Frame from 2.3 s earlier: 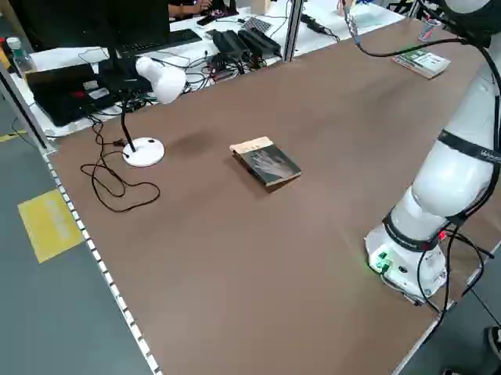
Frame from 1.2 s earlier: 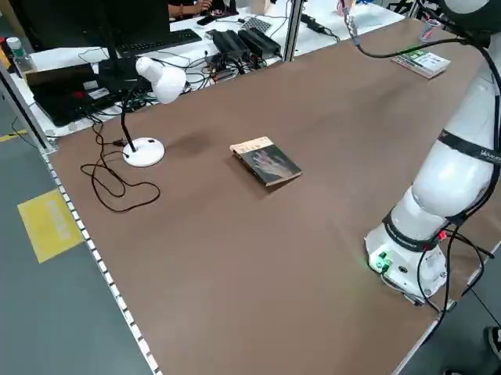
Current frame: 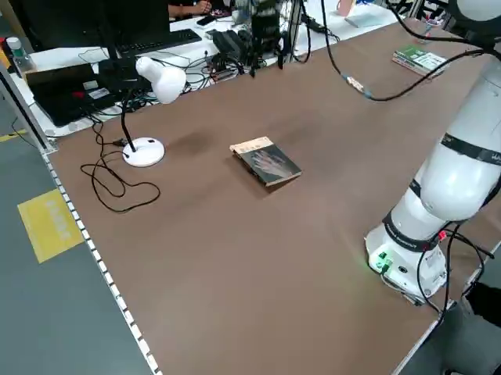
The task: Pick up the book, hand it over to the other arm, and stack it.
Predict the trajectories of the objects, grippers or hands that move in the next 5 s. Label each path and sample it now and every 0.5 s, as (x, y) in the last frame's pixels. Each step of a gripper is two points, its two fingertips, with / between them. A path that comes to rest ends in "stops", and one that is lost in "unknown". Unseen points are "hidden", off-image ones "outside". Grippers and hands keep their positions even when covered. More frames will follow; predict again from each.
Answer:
black robot gripper: (253, 77)/(281, 69) (250, 103)/(278, 93) (247, 127)/(274, 116) (240, 144)/(267, 133) (236, 156)/(264, 145) (236, 161)/(264, 149) (237, 168)/(263, 155) (238, 175)/(262, 160) (239, 174)/(261, 159) (238, 172)/(259, 157) (238, 170)/(258, 154)

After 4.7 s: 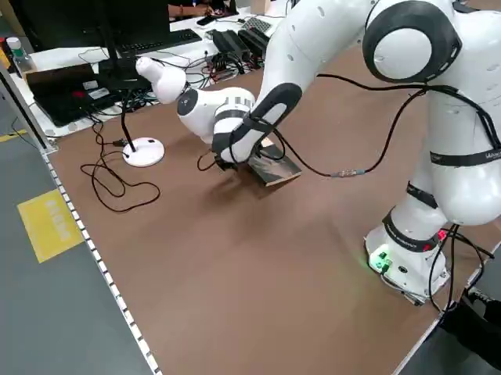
black robot gripper: (237, 171)/(258, 155) (239, 170)/(257, 153) (241, 168)/(256, 151) (243, 166)/(255, 149) (245, 167)/(256, 150) (247, 167)/(257, 150) (248, 167)/(257, 150) (248, 167)/(257, 150) (249, 167)/(258, 151) (250, 164)/(256, 153) (251, 161)/(254, 155)

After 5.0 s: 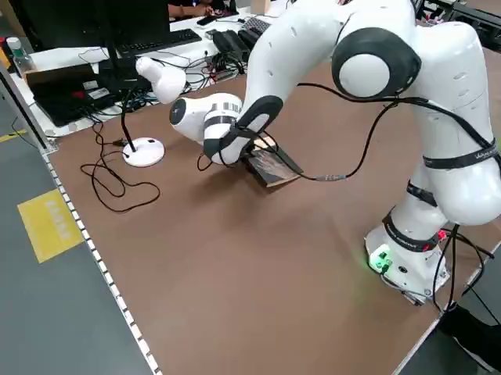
dark paperback book: (268, 162) (270, 162) (273, 156) (277, 147) (280, 138) (293, 106) (311, 75) (332, 44) hidden hidden hidden
black robot gripper: (251, 161)/(254, 155) (252, 159)/(254, 155) (254, 151)/(256, 148) (257, 140)/(259, 137) (260, 129)/(262, 126) (274, 96)/(276, 93) (293, 65)/(296, 62) (315, 34)/(317, 30) (333, 25)/(335, 22) (351, 17)/(353, 13) (365, 17)/(367, 14)

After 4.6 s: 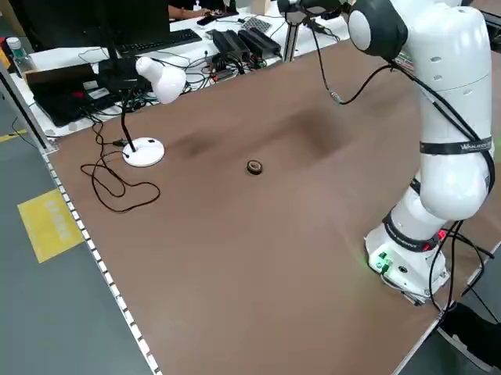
black robot gripper: (355, 15)/(357, 12) (367, 18)/(369, 15) (379, 21)/(382, 18) (388, 25)/(391, 21) (395, 28)/(397, 25) (401, 31)/(403, 28) (404, 33)/(406, 30) (407, 34)/(409, 31) (410, 36)/(412, 33) stops

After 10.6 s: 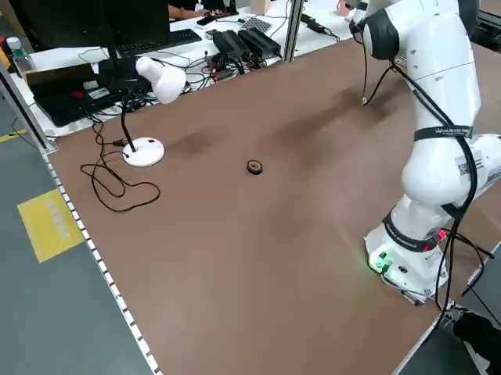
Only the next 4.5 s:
black robot gripper: (408, 45)/(415, 28) (407, 45)/(414, 28) (388, 41)/(398, 26) (368, 36)/(382, 24) (349, 31)/(366, 22) (319, 38)/(339, 32) (288, 45)/(312, 42) (281, 45)/(306, 43) stops

